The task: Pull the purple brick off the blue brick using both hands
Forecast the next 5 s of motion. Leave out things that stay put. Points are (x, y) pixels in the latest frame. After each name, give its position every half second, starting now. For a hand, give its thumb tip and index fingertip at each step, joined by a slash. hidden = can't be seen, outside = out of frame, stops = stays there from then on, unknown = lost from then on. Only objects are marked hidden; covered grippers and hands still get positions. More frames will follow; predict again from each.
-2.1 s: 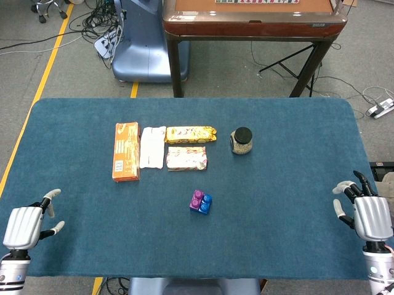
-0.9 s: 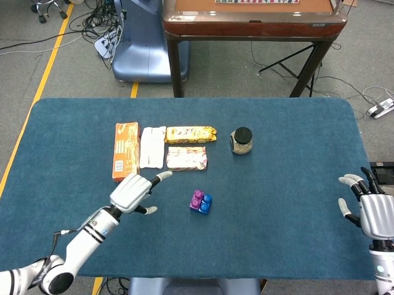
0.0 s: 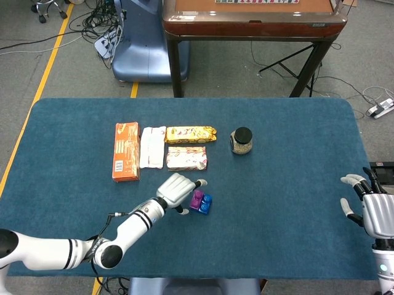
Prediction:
purple brick: (196, 200) (196, 200) (196, 200) (196, 200) (197, 203) (195, 205) (188, 203) (180, 199) (174, 193) (172, 190) (172, 187)
blue brick: (201, 204) (201, 204) (201, 204) (201, 204) (201, 206) (199, 208) (192, 206) (186, 201) (181, 195) (181, 191) (182, 188)
left robot hand: (188, 211)/(206, 183) (192, 213)/(210, 186) (189, 212)/(204, 186) (189, 212)/(201, 189) (189, 213)/(199, 192) (187, 214)/(196, 194) (181, 214)/(188, 193) (176, 211)/(179, 189) (172, 206)/(173, 183) (171, 203)/(171, 179) (172, 201)/(171, 176)
right robot hand: (343, 199)/(341, 179) (344, 200)/(343, 179) (343, 200)/(341, 180) (341, 200)/(340, 180) (340, 200)/(339, 180) (338, 199)/(336, 179) (334, 197)/(331, 178) (316, 195)/(314, 173) (283, 193)/(280, 166) (247, 192)/(241, 161) (217, 196)/(208, 157)

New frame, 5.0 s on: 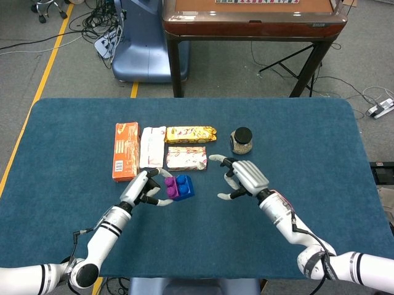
purple brick: (172, 187) (172, 186) (172, 186) (172, 187) (171, 188) (173, 189) (173, 189) (170, 188) (164, 192) (163, 204) (155, 207)
blue brick: (182, 188) (182, 187) (182, 186) (183, 187) (183, 189) (184, 189) (185, 190) (188, 191) (201, 188) (217, 185) (217, 183)
left robot hand: (172, 201)/(171, 176) (172, 200)/(171, 175) (172, 200)/(171, 175) (173, 200)/(172, 176) (172, 201)/(171, 178) (175, 202)/(173, 178) (175, 203)/(173, 178) (172, 202)/(169, 177) (164, 205)/(163, 181) (159, 219)/(163, 192) (143, 219)/(144, 180)
right robot hand: (219, 195)/(209, 157) (204, 197)/(196, 156) (195, 197)/(189, 155) (191, 199)/(185, 163) (189, 200)/(183, 174) (189, 200)/(183, 176) (190, 201)/(184, 177) (194, 201)/(188, 177) (208, 198)/(202, 175) (225, 195)/(218, 172) (242, 189)/(231, 149)

